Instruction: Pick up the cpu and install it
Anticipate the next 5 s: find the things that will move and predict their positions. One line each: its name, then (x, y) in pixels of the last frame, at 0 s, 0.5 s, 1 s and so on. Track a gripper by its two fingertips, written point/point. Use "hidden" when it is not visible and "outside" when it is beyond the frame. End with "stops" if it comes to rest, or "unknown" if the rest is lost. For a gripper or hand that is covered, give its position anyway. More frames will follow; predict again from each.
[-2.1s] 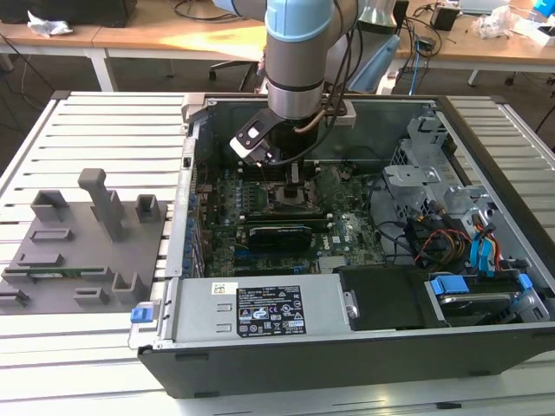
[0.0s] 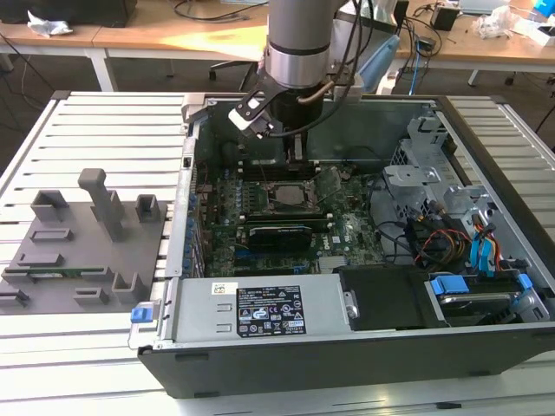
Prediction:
gripper: (292, 176)/(292, 176) (293, 166)/(293, 166) (293, 166)/(293, 166) (293, 166)/(293, 166) (294, 166)/(294, 166) (305, 166)/(305, 166) (316, 166)/(316, 166) (328, 166)/(328, 166) (338, 166)/(338, 166) (347, 170)/(347, 169) (350, 175)/(350, 175)

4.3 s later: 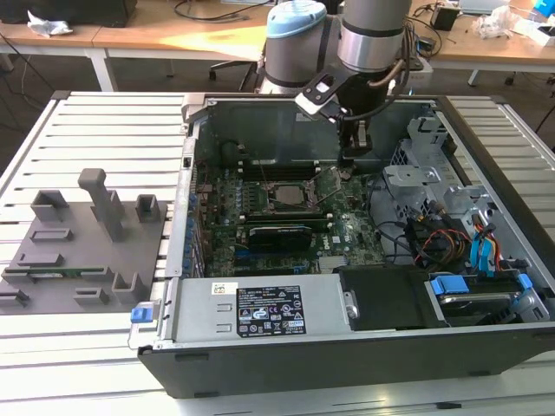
metal CPU socket load plate: (327, 184) (327, 184) (327, 184) (327, 184) (327, 184) (326, 183) (325, 183) (322, 181) (317, 180) (314, 179) (311, 179)
gripper: (345, 168)/(345, 167) (350, 172)/(350, 172) (350, 178)/(350, 177) (349, 180)/(349, 180) (348, 180)/(348, 180) (346, 180)/(346, 180) (342, 180)/(342, 180) (337, 180)/(337, 180) (332, 180)/(332, 180) (327, 180)/(327, 180) (325, 180)/(325, 180)

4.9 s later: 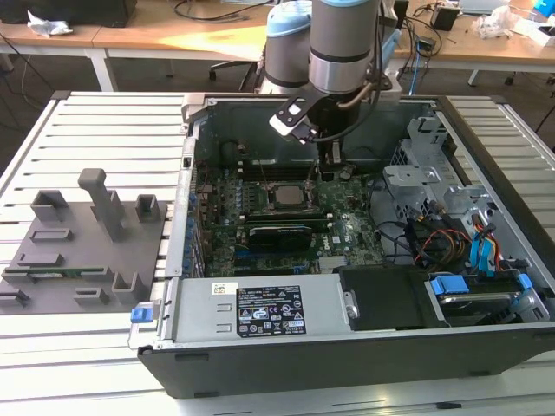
metal CPU socket load plate: (311, 179) (309, 179) (301, 185) (290, 194) stops
gripper: (325, 180)/(325, 180) (321, 180)/(321, 180) (319, 180)/(319, 180) (318, 181)/(318, 181) (315, 181)/(315, 181) (314, 181)/(314, 181) (311, 182)/(311, 181) (307, 182)/(307, 182) (306, 182)/(306, 182) (300, 184)/(300, 183) (296, 185)/(296, 185)

